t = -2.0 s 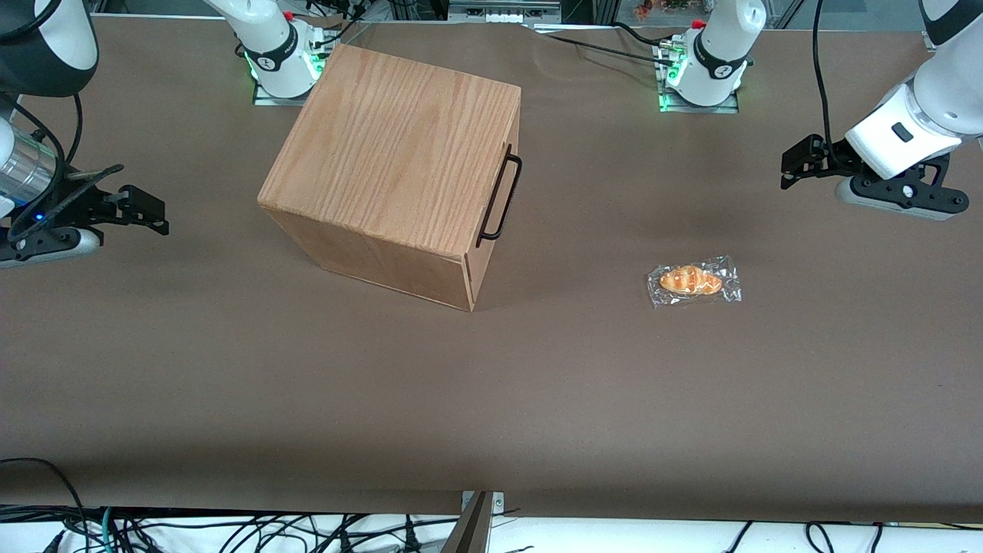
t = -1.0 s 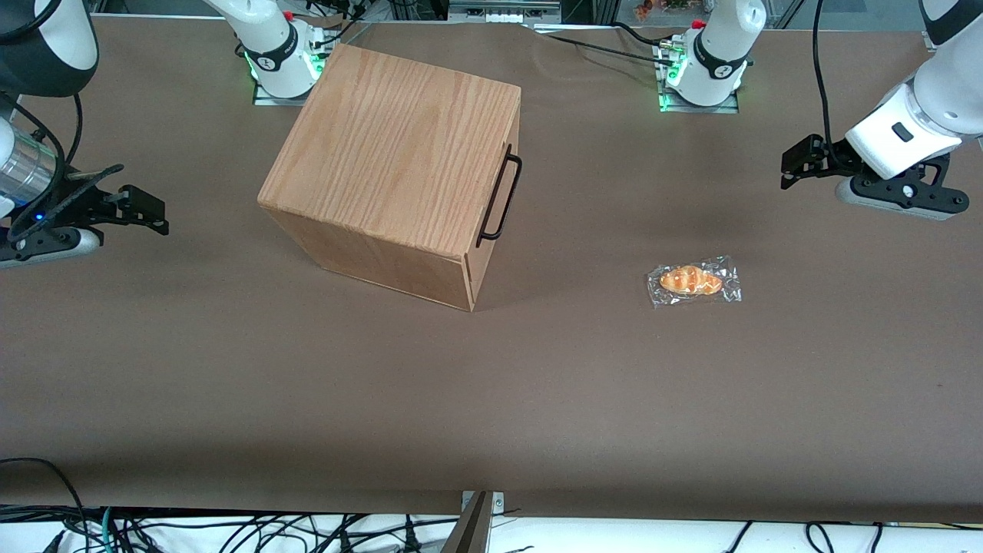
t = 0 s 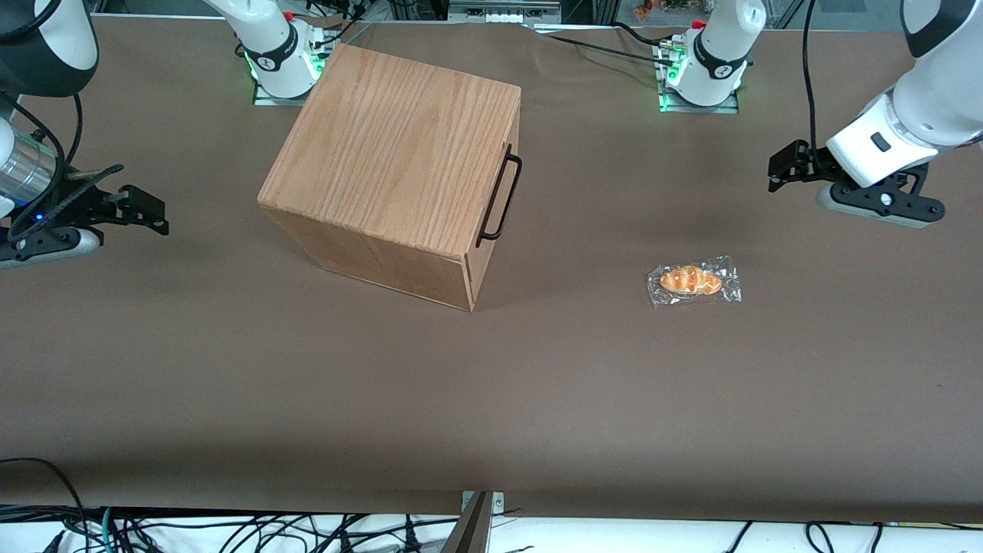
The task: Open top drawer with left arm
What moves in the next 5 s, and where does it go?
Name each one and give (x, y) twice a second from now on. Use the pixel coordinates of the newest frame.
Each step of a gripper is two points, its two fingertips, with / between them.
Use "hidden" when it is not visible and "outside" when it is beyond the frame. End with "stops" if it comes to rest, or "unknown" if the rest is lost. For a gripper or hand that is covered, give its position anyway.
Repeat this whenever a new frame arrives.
wooden top drawer with black handle: (430, 178) (430, 178) (430, 178) (430, 178) (430, 178) (431, 178) (435, 179) (444, 182) (459, 186) (471, 190) (483, 193)
gripper: (773, 186)/(832, 198) (679, 168)/(731, 191) (575, 191)/(618, 221) (512, 201)/(550, 231) (510, 203)/(547, 232) (506, 200)/(543, 230) (507, 201)/(543, 231) (516, 209)/(552, 238) (532, 215)/(569, 242) (545, 218)/(583, 244) (560, 220)/(598, 247)

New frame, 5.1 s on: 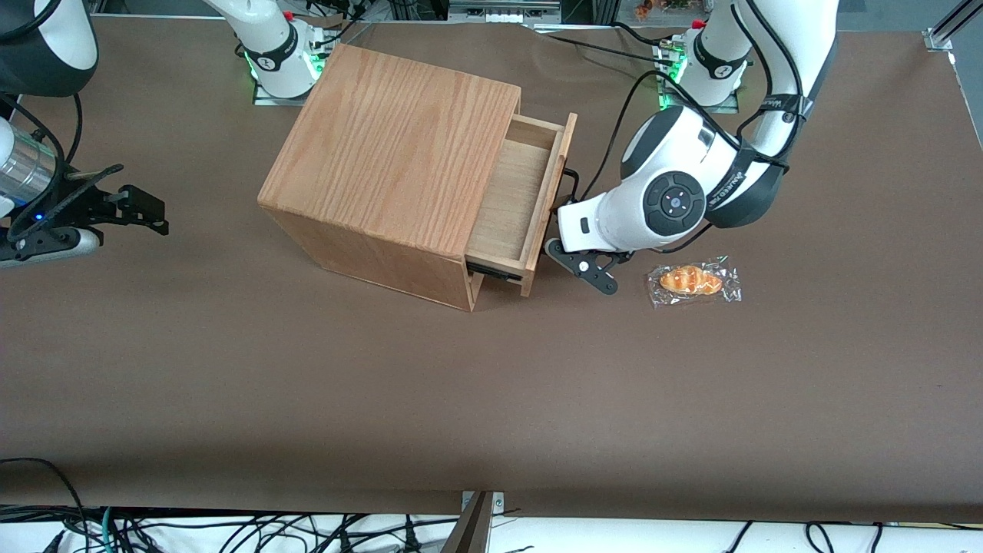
wooden top drawer with black handle: (485, 194) (494, 195) (508, 200) (519, 202) stops
gripper: (563, 220)/(600, 248) (572, 218)/(609, 247) (581, 218)/(617, 248) (604, 219)/(639, 250) (608, 217)/(643, 249) (609, 216)/(644, 248) (648, 208)/(688, 241) (724, 200)/(778, 224) (794, 202)/(858, 210) (794, 187)/(859, 191) (792, 186)/(857, 191)

